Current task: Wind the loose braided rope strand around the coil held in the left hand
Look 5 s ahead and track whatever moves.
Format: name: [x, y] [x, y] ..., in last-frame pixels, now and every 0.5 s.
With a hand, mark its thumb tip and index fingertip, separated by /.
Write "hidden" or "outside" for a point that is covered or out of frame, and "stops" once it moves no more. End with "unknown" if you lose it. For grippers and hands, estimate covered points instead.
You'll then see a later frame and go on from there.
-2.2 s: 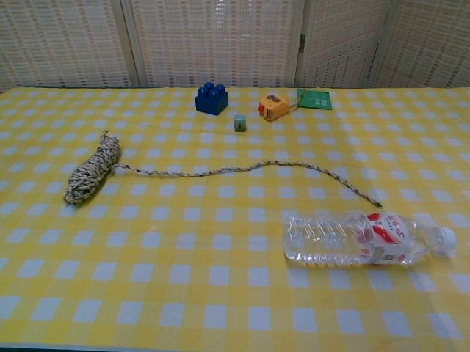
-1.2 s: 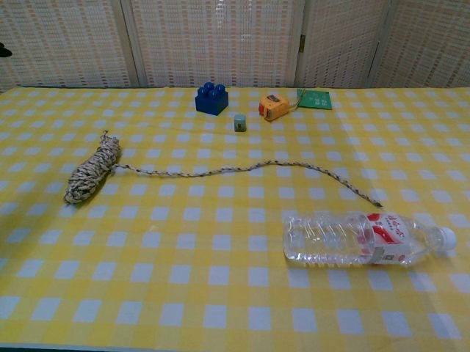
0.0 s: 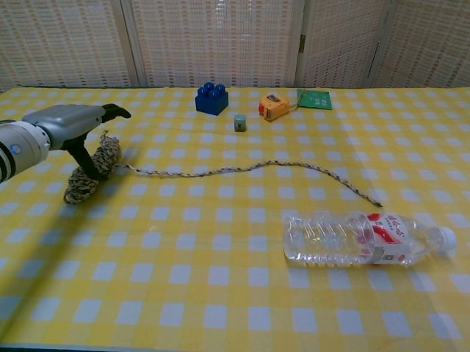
braided rope coil: [107, 166] [104, 162] [102, 160] [103, 159] [106, 157] [117, 151] [129, 145] [128, 146] [127, 147] stops
left robot hand: [107, 178]/[131, 117] [86, 179]/[102, 131] [82, 175]/[92, 144] [86, 172]/[93, 150] [91, 166]/[96, 149] [103, 160]/[108, 142] [113, 154]/[120, 135] [112, 156]/[120, 137] [112, 158]/[119, 138] [110, 159]/[118, 140] [108, 160]/[116, 141]
right robot hand: outside outside outside outside outside outside outside [376, 165]/[361, 134] [341, 185]/[332, 162] [337, 189]/[331, 169] [340, 187]/[337, 172]

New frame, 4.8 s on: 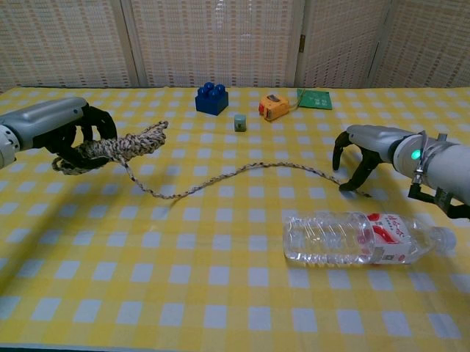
braided rope coil: [125, 150] [124, 150] [123, 151] [121, 152] [134, 145] [176, 142] [220, 145] [224, 139] [203, 123] [175, 96] [151, 64]
left robot hand: [109, 160]/[116, 141] [108, 161]/[115, 142] [107, 161]/[114, 142] [105, 162]/[113, 143] [118, 155]/[125, 134] [158, 152]/[168, 128] [204, 157]/[215, 134] [214, 152]/[221, 130] [198, 137]/[198, 115] [173, 109]/[168, 90] [149, 71]/[140, 54]
right robot hand: [339, 188]/[336, 169] [341, 185]/[339, 176] [343, 182]/[342, 176] [345, 180]/[345, 175] [345, 159]/[345, 155] [319, 107]/[319, 102] [255, 57]/[257, 51] [216, 29]/[216, 27] [221, 8]/[218, 15] [242, 53]/[235, 58] [287, 116]/[279, 116]

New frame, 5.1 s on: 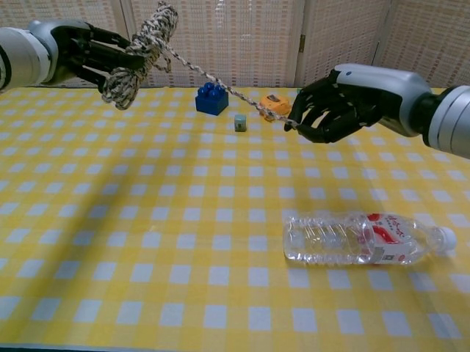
braided rope coil: [147, 58] [135, 31] [144, 29] [191, 67] [215, 108] [205, 122] [191, 99] [173, 63] [151, 24] [148, 19] [144, 30]
left robot hand: [145, 62]/[135, 46] [137, 29]/[129, 11] [148, 24]/[140, 4] [184, 77]/[184, 43] [203, 126]/[212, 96] [198, 138]/[203, 113] [187, 110]/[185, 89] [171, 63]/[167, 47] [157, 15]/[150, 1] [153, 8]/[146, 0] [146, 24]/[139, 4]
right robot hand: [297, 128]/[289, 128] [311, 145]/[305, 146] [310, 137]/[305, 138] [271, 74]/[269, 80] [233, 22]/[231, 36] [209, 12]/[205, 29] [191, 42]/[188, 58] [210, 90]/[205, 101] [246, 98]/[241, 109] [264, 95]/[255, 87] [315, 83]/[297, 43]

